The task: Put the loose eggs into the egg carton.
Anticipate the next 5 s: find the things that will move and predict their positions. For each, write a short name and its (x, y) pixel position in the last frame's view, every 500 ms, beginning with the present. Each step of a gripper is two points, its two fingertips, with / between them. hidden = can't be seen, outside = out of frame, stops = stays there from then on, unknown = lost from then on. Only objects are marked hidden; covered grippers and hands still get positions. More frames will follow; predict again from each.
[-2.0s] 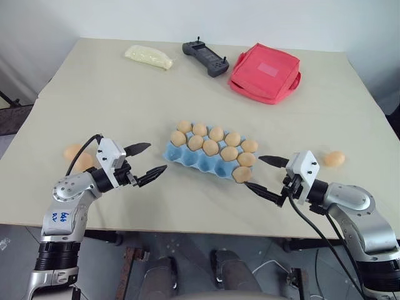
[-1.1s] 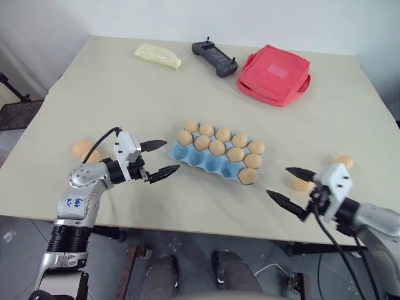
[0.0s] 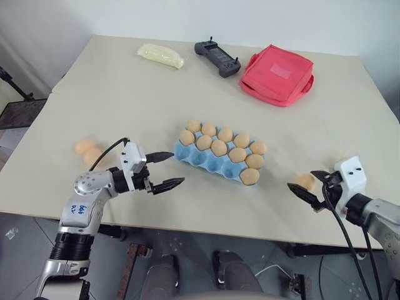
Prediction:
brown egg: (305, 182) (298, 171) (266, 157) (230, 162) (230, 166) (231, 170) (230, 169) (230, 168) (230, 168) (227, 168) (225, 167)
brown egg: hidden (342, 164) hidden (343, 162) (344, 164) (345, 165) (344, 164) (348, 164) (326, 159) (264, 148) (215, 149)
brown egg: (93, 157) (90, 159) (89, 159) (88, 159) hidden hidden hidden hidden (90, 160) (87, 161) (84, 163)
brown egg: (86, 148) (82, 149) (81, 149) (80, 149) (81, 150) (81, 150) (83, 150) (83, 150) (83, 150) (79, 152) (76, 153)
left gripper: (174, 154)/(185, 178) (172, 155)/(184, 179) (171, 154)/(183, 177) (165, 153)/(178, 176) (153, 155)/(166, 177) (140, 156)/(155, 177) (136, 151)/(152, 172) (144, 148)/(159, 169) stops
right gripper: (310, 172)/(288, 183) (303, 163)/(285, 172) (269, 148)/(257, 156) (245, 153)/(234, 164) (282, 158)/(266, 170) (319, 163)/(298, 176) (353, 170)/(326, 178) (358, 158)/(329, 161) (328, 152)/(303, 155) (265, 140)/(246, 151) (215, 139)/(200, 156)

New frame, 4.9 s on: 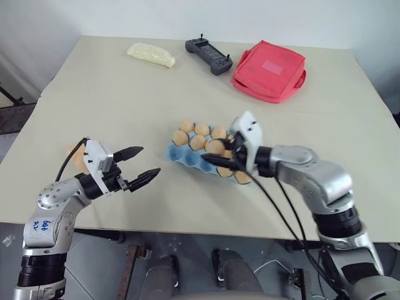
brown egg: (216, 148) (213, 155) (209, 160) (211, 160) (212, 160) stops
brown egg: (84, 163) hidden hidden (88, 163) (90, 160) (91, 160) (92, 160) (104, 157) (154, 130) (192, 129) (186, 146)
left gripper: (144, 148)/(161, 168) (140, 148)/(158, 168) (136, 147)/(156, 167) (100, 146)/(129, 154) (65, 174)/(97, 166) (73, 163)/(102, 154) (79, 161)/(106, 154) (93, 158)/(112, 155) (145, 130)/(163, 132) (186, 126)/(200, 132) (194, 128)/(214, 140)
right gripper: (216, 140)/(201, 156) (210, 136)/(196, 156) (210, 127)/(196, 151) (233, 145)/(231, 174) (232, 144)/(233, 171) (227, 142)/(228, 169) (227, 142)/(227, 169) (228, 141)/(227, 168) (244, 144)/(240, 171) (257, 150)/(249, 176) (261, 151)/(250, 176)

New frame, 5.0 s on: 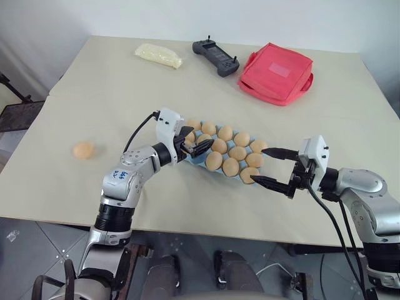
left gripper: (194, 128)/(214, 140) (188, 133)/(208, 143) (154, 131)/(175, 139) (164, 135)/(184, 145) (171, 134)/(188, 145) (177, 136)/(187, 143) (182, 137)/(186, 141) (188, 134)/(193, 138) (196, 141)/(200, 144) (184, 135)/(190, 140) (160, 133)/(177, 141)

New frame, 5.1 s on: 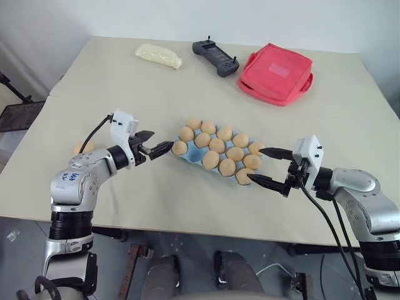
brown egg: (179, 148) (179, 148) (179, 146) (178, 147) (177, 144) (186, 136) (195, 146) (192, 151) stops
left gripper: (155, 133)/(174, 142) (166, 128)/(184, 142) (166, 132)/(183, 148) (174, 136)/(186, 149) (175, 134)/(182, 141) (182, 126)/(191, 132) (192, 136)/(201, 142) (179, 120)/(196, 131) (143, 118)/(165, 125) (104, 130)/(127, 131) (64, 142)/(89, 136)
right gripper: (259, 150)/(247, 174) (259, 152)/(248, 176) (260, 152)/(248, 176) (261, 152)/(248, 176) (261, 152)/(248, 176) (260, 152)/(248, 176) (259, 152)/(247, 176) (259, 151)/(246, 176) (254, 149)/(244, 175) (248, 147)/(240, 173) (242, 145)/(236, 171)

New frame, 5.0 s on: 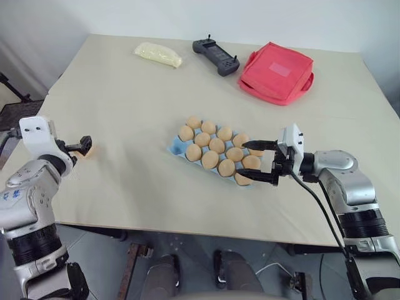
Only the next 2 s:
brown egg: (84, 150) (91, 138) (132, 121) (174, 133) (177, 144)
left gripper: (64, 142)/(89, 136) (85, 134)/(107, 134) (126, 117)/(145, 122) (171, 122)/(188, 132) (174, 124)/(192, 134)
right gripper: (242, 145)/(236, 171) (249, 148)/(240, 174) (253, 149)/(243, 174) (256, 150)/(245, 174) (259, 150)/(246, 174)

